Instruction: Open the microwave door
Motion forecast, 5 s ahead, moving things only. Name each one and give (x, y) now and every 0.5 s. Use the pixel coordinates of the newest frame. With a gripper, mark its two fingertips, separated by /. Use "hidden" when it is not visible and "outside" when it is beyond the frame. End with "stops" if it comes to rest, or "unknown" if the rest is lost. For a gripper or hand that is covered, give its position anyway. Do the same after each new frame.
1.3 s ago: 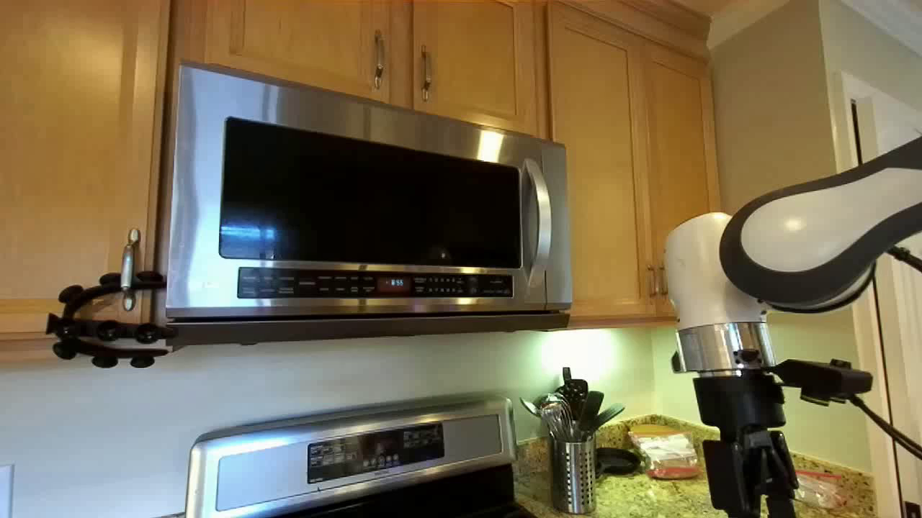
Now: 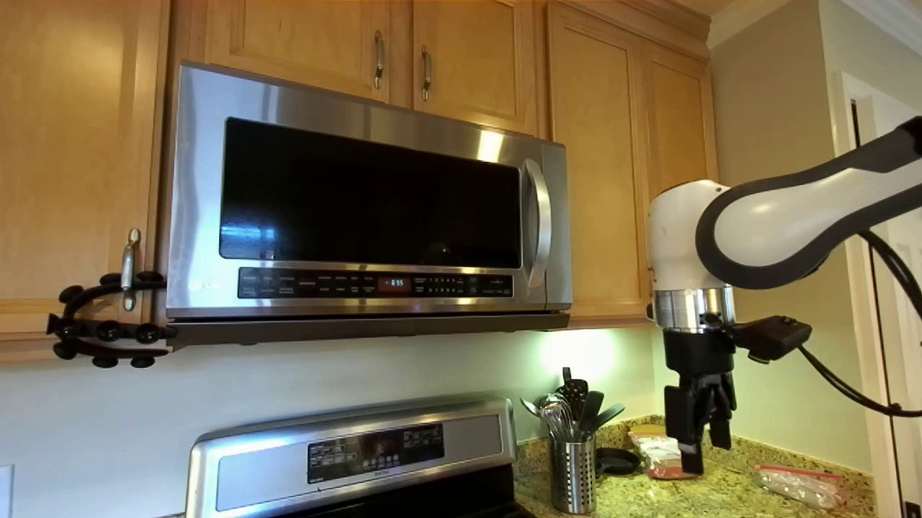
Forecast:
gripper: (724, 452)/(699, 476) (644, 371)/(612, 384) (643, 372)/(610, 385) (625, 352)/(594, 364) (597, 311)/(568, 322) (572, 280)/(543, 288) (568, 251)/(538, 256) (561, 242)/(531, 245) (547, 248)/(529, 249) stops

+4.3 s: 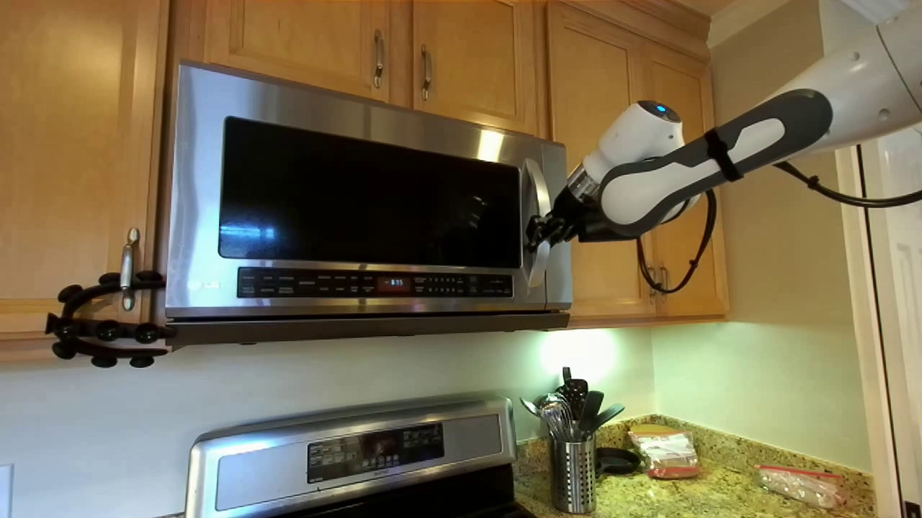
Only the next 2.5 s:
stainless steel microwave door: (370, 206) (375, 203) (380, 200) (385, 195) stops
gripper: (543, 250)/(530, 250) (542, 250)/(530, 251) (561, 256)/(549, 258) (599, 270)/(577, 280) (628, 306)/(600, 322) (659, 358)/(627, 366)

